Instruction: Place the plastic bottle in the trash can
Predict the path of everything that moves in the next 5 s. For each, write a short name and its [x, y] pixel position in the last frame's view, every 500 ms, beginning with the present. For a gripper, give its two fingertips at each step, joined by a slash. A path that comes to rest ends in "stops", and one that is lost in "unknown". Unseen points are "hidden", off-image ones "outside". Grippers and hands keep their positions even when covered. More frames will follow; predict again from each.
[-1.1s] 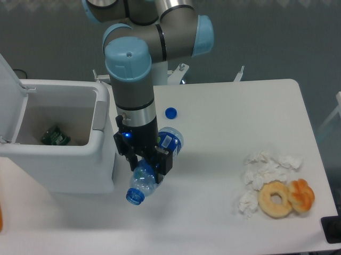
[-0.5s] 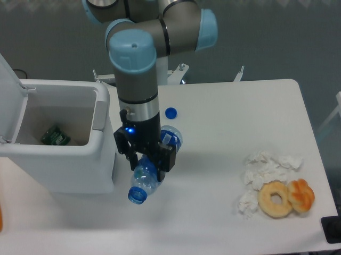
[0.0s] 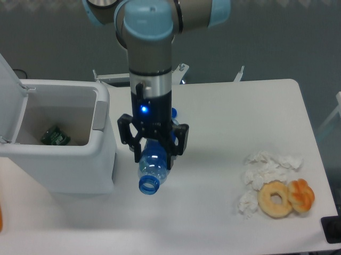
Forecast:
blue plastic bottle: [157, 152] [140, 129] [97, 91] [71, 101] [44, 110] [35, 119] [34, 126] [39, 125] [45, 124] [48, 123] hidden
gripper: [171, 166]/[144, 161] [159, 135]/[126, 132] [111, 102]/[74, 90] [75, 104]/[38, 86] [57, 125]/[26, 106] [39, 137]/[13, 114] [41, 144]/[16, 120] [51, 144]/[27, 120] [55, 142]/[30, 116] [58, 139]/[27, 107] [57, 132]/[25, 99]

